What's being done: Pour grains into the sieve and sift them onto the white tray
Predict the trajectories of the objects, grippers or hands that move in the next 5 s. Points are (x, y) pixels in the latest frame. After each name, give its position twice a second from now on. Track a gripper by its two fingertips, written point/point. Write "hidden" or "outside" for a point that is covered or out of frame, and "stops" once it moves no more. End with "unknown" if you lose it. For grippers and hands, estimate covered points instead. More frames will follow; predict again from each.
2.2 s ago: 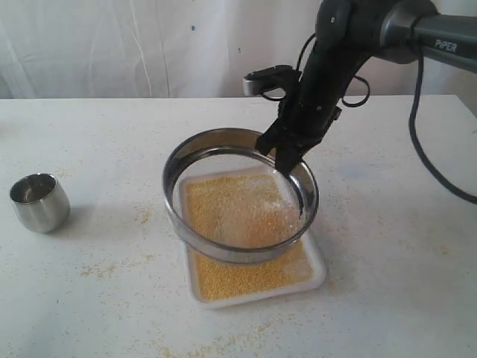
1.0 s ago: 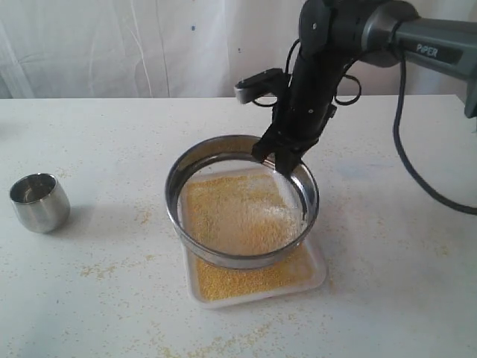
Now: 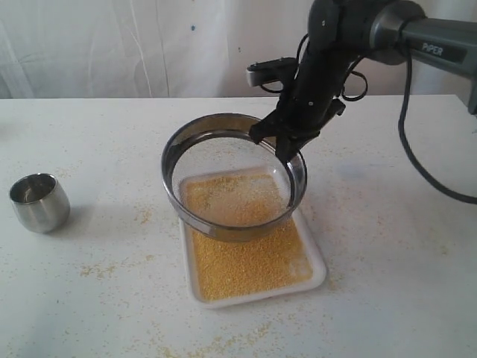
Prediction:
round steel sieve: (234, 177) (232, 180) (230, 183) (235, 192) (240, 201) (244, 202) (242, 195) (233, 187) (227, 190) (229, 188) (246, 181)
robot's right gripper: (279, 160)/(281, 159) (281, 155)/(283, 154) (281, 160)/(283, 160) (283, 162)/(285, 161) (288, 169)/(290, 168) (311, 161)/(313, 159) (284, 167)/(286, 166) (277, 163)/(279, 163) (280, 167)/(282, 166) (281, 161)/(283, 160) (288, 167)/(290, 166)

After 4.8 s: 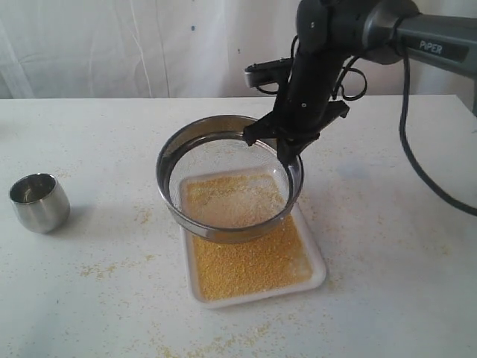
round steel sieve: (230, 179) (242, 191) (226, 205) (229, 208) (232, 208) (233, 204) (234, 199) (238, 201) (237, 202) (241, 194) (240, 193)
robot's right gripper: (280, 163)/(283, 162) (276, 167)/(278, 166) (301, 159)/(304, 158) (281, 174)/(283, 173) (303, 168)/(305, 167) (288, 177)/(290, 176) (282, 175)/(284, 174) (288, 178)/(290, 177) (285, 179)/(287, 177) (292, 177)/(295, 176) (293, 167)/(295, 166)

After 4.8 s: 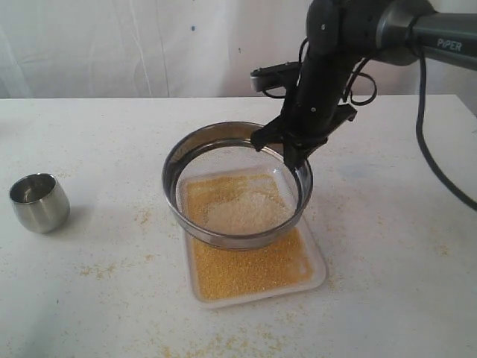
round steel sieve: (238, 186) (244, 203) (238, 222) (236, 225) stops
robot's right gripper: (288, 166)/(290, 165) (295, 173)/(297, 172) (284, 202)/(287, 201) (268, 180)/(297, 167) (317, 176)/(325, 173) (406, 212)/(406, 212) (449, 175)/(449, 175) (468, 257)/(468, 257) (470, 271)/(470, 271) stops

